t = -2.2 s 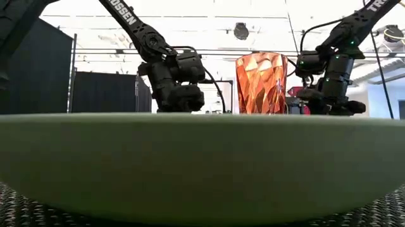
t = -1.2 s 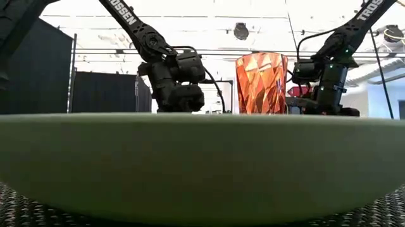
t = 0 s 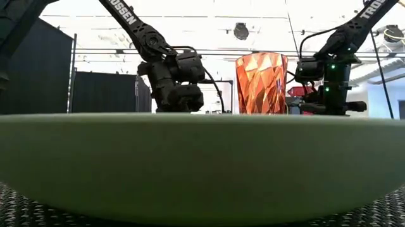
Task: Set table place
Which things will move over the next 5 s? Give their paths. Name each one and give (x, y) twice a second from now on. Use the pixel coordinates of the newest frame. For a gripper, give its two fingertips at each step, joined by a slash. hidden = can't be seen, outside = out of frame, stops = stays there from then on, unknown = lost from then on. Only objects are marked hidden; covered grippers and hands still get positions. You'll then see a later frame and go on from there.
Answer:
left gripper: (184, 145)/(182, 143) (184, 145)/(182, 143) (184, 145)/(182, 143) (184, 145)/(182, 143) (184, 145)/(182, 143) (184, 145)/(182, 143) (187, 137)/(185, 135) (190, 129)/(188, 128) (194, 122)/(191, 120) (194, 120)/(192, 119) (197, 116)/(195, 116)
right gripper: (330, 148)/(333, 148) (329, 149)/(333, 149) (332, 142)/(336, 142) (335, 134)/(339, 134) (341, 135)/(345, 135) (353, 150)/(357, 150) (356, 145)/(360, 145) (360, 140)/(364, 140) (363, 136)/(367, 136) (345, 131)/(349, 131) (330, 128)/(334, 128)

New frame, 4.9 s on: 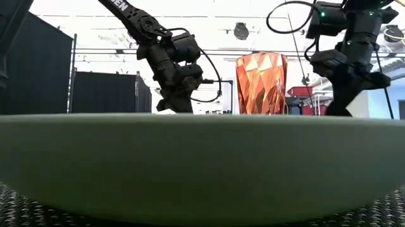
left gripper: (195, 119)/(192, 118) (206, 106)/(203, 106) (216, 93)/(214, 94) (229, 87)/(226, 89) (230, 102)/(228, 103) (214, 126)/(211, 125) (204, 136)/(202, 134) (203, 142)/(201, 139) (202, 143)/(201, 140) (205, 130)/(203, 128) (202, 99)/(200, 99)
right gripper: (330, 128)/(334, 128) (328, 126)/(332, 127) (325, 125)/(329, 125) (327, 123)/(331, 124) (331, 123)/(335, 124) (331, 123)/(335, 124) (329, 122)/(333, 123) (327, 122)/(330, 122) (326, 122)/(330, 122) (324, 120)/(327, 121) (309, 115)/(312, 115)

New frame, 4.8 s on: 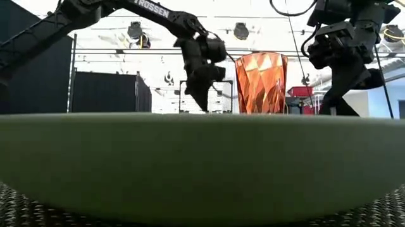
left gripper: (208, 112)/(205, 111) (194, 80)/(192, 80) (191, 76)/(189, 76) (170, 58)/(167, 58) (161, 66)/(159, 66) (163, 70)/(161, 70) (165, 69)/(163, 69) (163, 70)/(161, 70) (166, 69)/(163, 69) stops
right gripper: (320, 119)/(324, 119) (291, 108)/(295, 110) (264, 98)/(267, 99) (223, 97)/(227, 99) (192, 103)/(196, 105) (182, 99)/(188, 104) (175, 81)/(180, 95) (221, 105)/(233, 113) (217, 122)/(233, 125) (215, 124)/(222, 125) (200, 121)/(204, 122)

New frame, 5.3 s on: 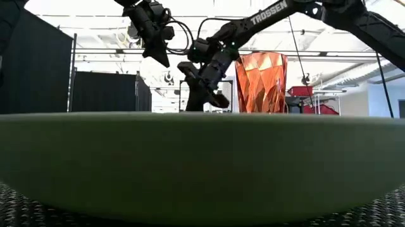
left gripper: (169, 67)/(166, 67) (171, 67)/(168, 67) (170, 67)/(168, 67) (166, 72)/(164, 72) (165, 94)/(162, 94) (171, 125)/(168, 124) (165, 141)/(164, 138) (163, 149)/(161, 145) stops
right gripper: (187, 120)/(190, 122) (163, 113)/(167, 116) (167, 93)/(174, 103) (190, 75)/(198, 88) (222, 79)/(230, 89) (225, 104)/(235, 113) (223, 117)/(237, 123) (223, 126)/(237, 130) (224, 131)/(237, 134) (226, 135)/(237, 138) (230, 136)/(236, 138)

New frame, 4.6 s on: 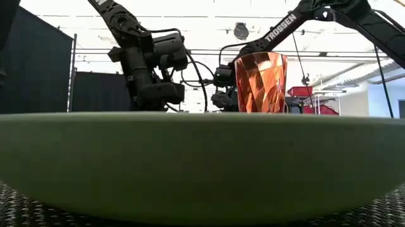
left gripper: (163, 149)/(161, 146) (163, 149)/(161, 146) (163, 149)/(161, 146) (159, 148)/(158, 146) (154, 137)/(153, 135) (156, 135)/(154, 133) (163, 131)/(161, 129) (160, 132)/(159, 129) (152, 132)/(154, 130) (144, 136)/(152, 134) (137, 137)/(150, 135)
right gripper: (226, 136)/(237, 139) (231, 136)/(236, 138) (233, 130)/(237, 131) (237, 122)/(241, 122) (239, 123)/(243, 124) (236, 131)/(239, 131) (226, 131)/(230, 132) (219, 128)/(223, 129) stops

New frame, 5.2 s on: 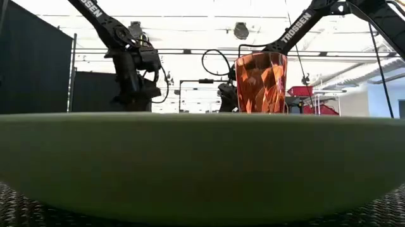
left gripper: (135, 136)/(148, 134) (136, 148)/(148, 146) (138, 146)/(144, 145) (142, 142)/(147, 142) (143, 142)/(147, 141) (143, 142)/(147, 141) (144, 145)/(148, 144) (146, 147)/(149, 147) (149, 149)/(151, 148) stops
right gripper: (218, 125)/(222, 126) (218, 126)/(222, 127) (218, 126)/(222, 127) (215, 118)/(219, 119) (220, 126)/(224, 127) (224, 135)/(228, 136) (223, 137)/(227, 139) (221, 137)/(225, 139) (220, 137)/(223, 139) (219, 138)/(223, 140) (221, 143)/(224, 144)

